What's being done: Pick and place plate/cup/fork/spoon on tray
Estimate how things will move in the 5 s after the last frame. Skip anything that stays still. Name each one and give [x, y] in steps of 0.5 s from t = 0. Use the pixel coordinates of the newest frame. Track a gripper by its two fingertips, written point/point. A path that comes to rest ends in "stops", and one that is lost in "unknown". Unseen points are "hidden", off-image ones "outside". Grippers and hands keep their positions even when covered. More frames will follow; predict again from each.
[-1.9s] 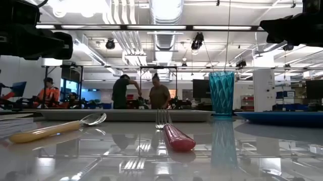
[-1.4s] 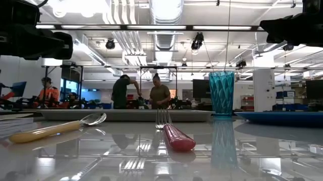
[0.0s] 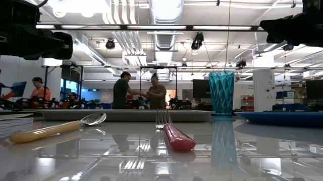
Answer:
spoon with wooden handle: [58, 129] [58, 129] [58, 129] [58, 129] [58, 129] [58, 129] [58, 129] [58, 129] [57, 129] [55, 128] [58, 117]
robot's left gripper: [61, 51]/[61, 51] [81, 45]/[81, 45] outside outside outside [111, 45]/[111, 45] [79, 85]/[79, 85] [81, 97]/[84, 96] [68, 114]/[86, 111] [65, 128]/[76, 127] [72, 123]/[74, 123]
robot's right gripper: [257, 28]/[257, 28] [257, 28]/[257, 28] [258, 12]/[258, 13] [260, 3]/[260, 3] outside outside stops

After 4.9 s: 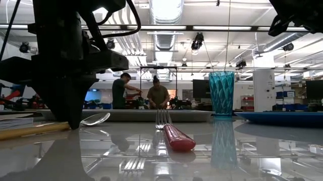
spoon with wooden handle: [52, 127] [84, 78] [130, 47] [108, 81] [90, 102] hidden hidden hidden hidden hidden hidden
robot's left gripper: [69, 127]/[71, 127] [110, 73]/[112, 72] [138, 51]/[140, 50] [110, 83]/[111, 83] [86, 106]/[88, 106] [85, 112]/[86, 112] [83, 112]/[87, 112] [86, 105]/[93, 105] [93, 106]/[95, 106] [81, 116]/[81, 116] [89, 106]/[89, 106]

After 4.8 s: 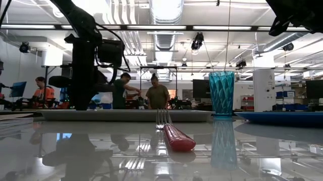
robot's left gripper: [81, 115]/[81, 115] [111, 85]/[111, 85] [146, 44]/[146, 44] outside outside [122, 2]/[122, 2] [118, 1]/[118, 1] outside stops
robot's right gripper: outside [258, 0]/[258, 0] outside outside [235, 17]/[235, 17] [263, 49]/[263, 49] [276, 66]/[276, 66] [263, 92]/[263, 92] [256, 95]/[259, 96] [254, 112]/[261, 110] [259, 122]/[264, 119]

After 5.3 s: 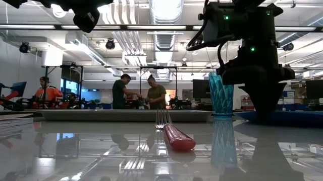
blue plate: [286, 118] [284, 112] [277, 96] [252, 75] [228, 54] [201, 57] [174, 65] [165, 86] [161, 94] [159, 108] [158, 111]
robot's right gripper: [260, 117]/[262, 117] [257, 105]/[258, 105] [250, 75]/[251, 76] [229, 41]/[229, 41] outside outside [167, 39]/[167, 39] [158, 77]/[158, 77] [150, 77]/[150, 77] [146, 87]/[148, 86] [147, 68]/[149, 68]

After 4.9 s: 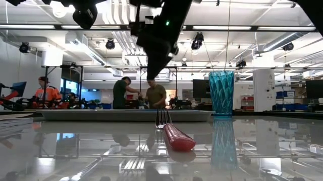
translucent teal cup: [222, 95] [222, 95] [222, 95] [222, 95] [222, 95] [222, 95] [222, 94] [220, 90] [209, 78] [188, 69] [165, 71]
robot's right gripper: [147, 76]/[148, 75] [153, 38]/[154, 38] [166, 14]/[166, 15] [194, 39]/[194, 40] [207, 63]/[210, 63] [205, 70]/[211, 70] [208, 77]/[212, 77] [209, 76]/[209, 76] [198, 57]/[198, 57] [182, 49]/[182, 49] [157, 49]/[157, 49]

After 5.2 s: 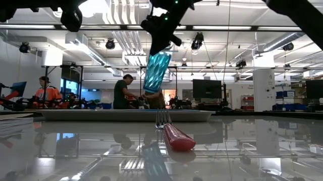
translucent teal cup: [156, 71] [147, 81] [132, 85] [131, 90] [133, 93] [131, 93] [128, 93] [124, 93] stops
robot's right gripper: [151, 52]/[151, 52] [141, 61]/[141, 61] [129, 64]/[129, 64] [127, 69]/[127, 69] [128, 73]/[128, 73] [126, 72]/[128, 73] [123, 70]/[128, 71] [123, 65]/[127, 66] [124, 47]/[128, 49] [115, 3]/[119, 7] outside

